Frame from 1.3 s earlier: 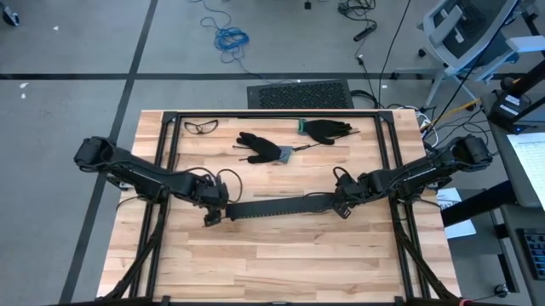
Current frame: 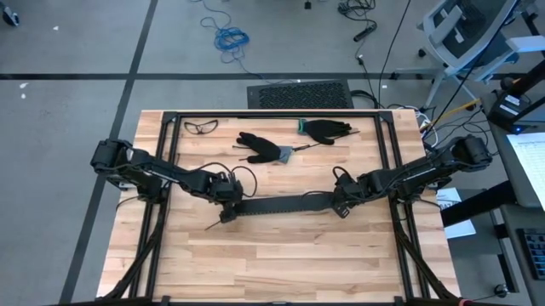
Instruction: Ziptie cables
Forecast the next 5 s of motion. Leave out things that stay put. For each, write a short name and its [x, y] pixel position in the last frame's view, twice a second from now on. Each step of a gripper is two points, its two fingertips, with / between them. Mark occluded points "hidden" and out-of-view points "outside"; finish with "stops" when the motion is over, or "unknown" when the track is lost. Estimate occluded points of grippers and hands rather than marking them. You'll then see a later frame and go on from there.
robot's left gripper: [232, 191]/[236, 208] [213, 190]/[217, 207] [220, 171]/[227, 188] [249, 145]/[253, 159] [230, 161]/[231, 174] [228, 166]/[229, 179] [220, 154]/[226, 168] [215, 169]/[222, 182] [217, 187]/[224, 195] [221, 184]/[224, 189] [215, 172]/[210, 175]
robot's right gripper: [343, 200]/[343, 200] [345, 203]/[345, 203] [362, 185]/[362, 185] [307, 141]/[307, 141] [329, 131]/[329, 131] [352, 158]/[352, 158] [341, 174]/[341, 174] [336, 181]/[336, 181] [336, 182]/[336, 182] [340, 174]/[340, 174] [346, 163]/[346, 163]

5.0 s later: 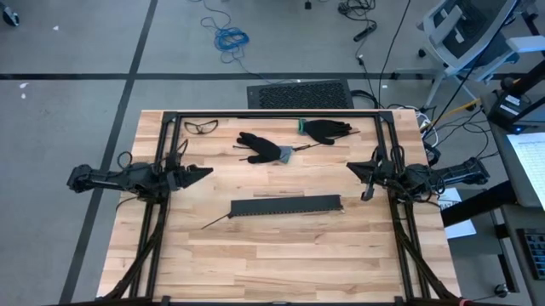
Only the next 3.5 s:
robot's left gripper: [215, 172]/[210, 175] [215, 172]/[210, 175] [214, 170]/[215, 188] [213, 162]/[216, 180] [218, 166]/[220, 184] stops
robot's right gripper: [346, 163]/[346, 163] [346, 164]/[346, 164] [346, 164]/[346, 164] [346, 164]/[346, 164] [346, 164]/[346, 164] [343, 181]/[343, 181] [343, 188]/[343, 188] [343, 188]/[343, 188]

